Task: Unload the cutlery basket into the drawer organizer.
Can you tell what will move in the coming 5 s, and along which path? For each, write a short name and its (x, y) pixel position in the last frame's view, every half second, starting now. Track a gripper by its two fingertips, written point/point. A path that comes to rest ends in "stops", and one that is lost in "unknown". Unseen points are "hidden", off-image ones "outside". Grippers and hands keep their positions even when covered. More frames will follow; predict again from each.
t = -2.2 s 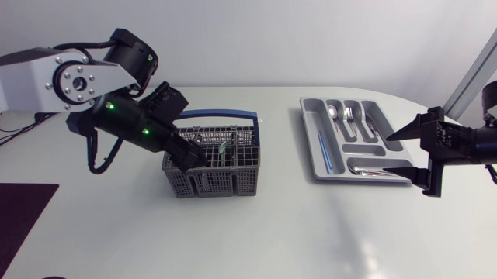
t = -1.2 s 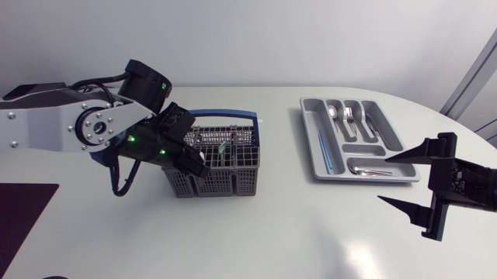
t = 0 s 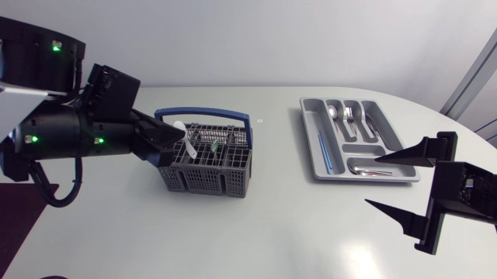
white plastic spoon: (185, 139) (228, 158) (264, 173) (281, 178) (283, 181) (301, 181) (342, 172) (383, 158) (399, 151) (411, 150) (421, 146)
robot's left gripper: (185, 141)/(185, 141) (217, 152)/(217, 152) (264, 186)/(264, 186) (278, 185)/(278, 185) (279, 183)/(279, 184) (263, 150)/(270, 176) (209, 128)/(232, 155) (197, 137)/(221, 163) (207, 140)/(225, 157) (209, 142)/(215, 148) (212, 143)/(213, 144)
robot's right gripper: (363, 203)/(373, 161) (325, 208)/(330, 161) (292, 210)/(293, 176) (283, 192)/(283, 173) (278, 187)/(278, 184) (287, 191)/(287, 191) (345, 175)/(345, 174) (378, 162)/(378, 162) (395, 151)/(395, 151) (407, 153)/(407, 152) (415, 149)/(415, 149)

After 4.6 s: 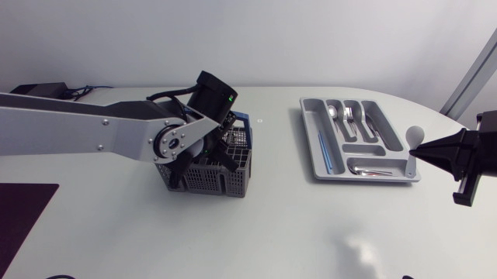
white plastic spoon: (413, 150) (423, 145) (426, 147) (418, 152) (401, 161) (386, 169) (381, 171) hidden hidden hidden hidden
light green plastic spoon: hidden hidden hidden hidden hidden hidden (235, 134) (243, 134) (257, 134) (268, 136) (277, 138)
robot's left gripper: (209, 142)/(214, 147) (211, 142)/(212, 143) (212, 137)/(213, 137) (213, 125)/(214, 126) (212, 115)/(212, 116) (215, 110)/(216, 110) (221, 106)/(222, 106) (232, 106)/(232, 106) (250, 114)/(250, 114) (264, 112)/(265, 112) (272, 117)/(272, 117)
robot's right gripper: (407, 153)/(407, 152) (417, 148)/(417, 147) (421, 150)/(421, 149) (415, 154)/(415, 153) (396, 163)/(396, 163) (380, 171)/(380, 171) (377, 175)/(380, 158) (380, 163)/(397, 133) (338, 169)/(352, 140) (300, 163)/(313, 140) (278, 142)/(291, 125)

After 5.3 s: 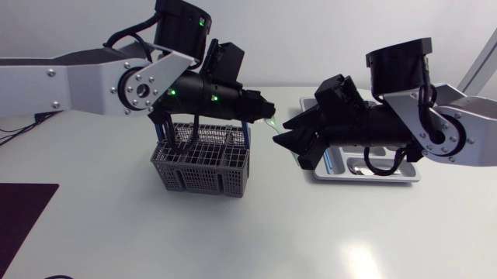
gray cutlery basket with blue handle: (201, 155) (201, 155) (201, 155) (201, 155) (201, 155) (201, 155) (201, 155) (201, 155) (201, 155) (202, 155) (212, 152)
light green plastic spoon: (283, 139) (283, 139) (279, 141) (308, 147) (358, 156) (377, 158) (381, 163) (376, 170) stops
robot's left gripper: (273, 118)/(274, 118) (273, 118)/(274, 118) (271, 118)/(276, 119) (235, 95)/(262, 97) (178, 80)/(208, 86) (144, 100)/(173, 109) (128, 112)/(157, 122) (123, 141)/(145, 149) (139, 153)/(145, 155) (158, 158)/(160, 159) (167, 160)/(169, 161)
robot's right gripper: (272, 141)/(283, 127) (272, 136)/(275, 132) (272, 135)/(273, 134) (289, 147)/(290, 146) (354, 155)/(354, 154) (370, 163)/(370, 161) (374, 167)/(379, 148) (315, 159)/(321, 141) (255, 173)/(256, 171) (247, 164)/(247, 163) (257, 156)/(257, 155)

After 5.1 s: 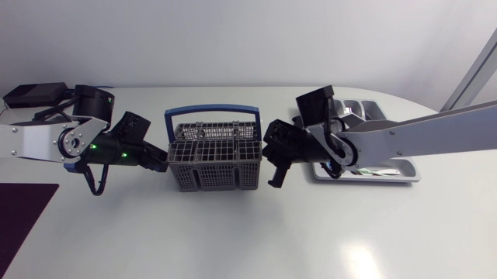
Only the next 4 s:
robot's left gripper: (171, 161)/(173, 162) (175, 164)/(176, 165) (174, 164)/(176, 165) (147, 151)/(149, 152) (119, 131)/(140, 139) (93, 129)/(126, 140) (62, 123)/(103, 135) (47, 134)/(93, 144) (57, 160)/(102, 166)
robot's right gripper: (261, 155)/(261, 154) (264, 156)/(265, 155) (265, 157)/(266, 156) (299, 137)/(300, 135) (355, 126)/(382, 105) (403, 123)/(450, 106) (430, 130)/(489, 117) (431, 144)/(491, 135) (406, 161)/(458, 157)

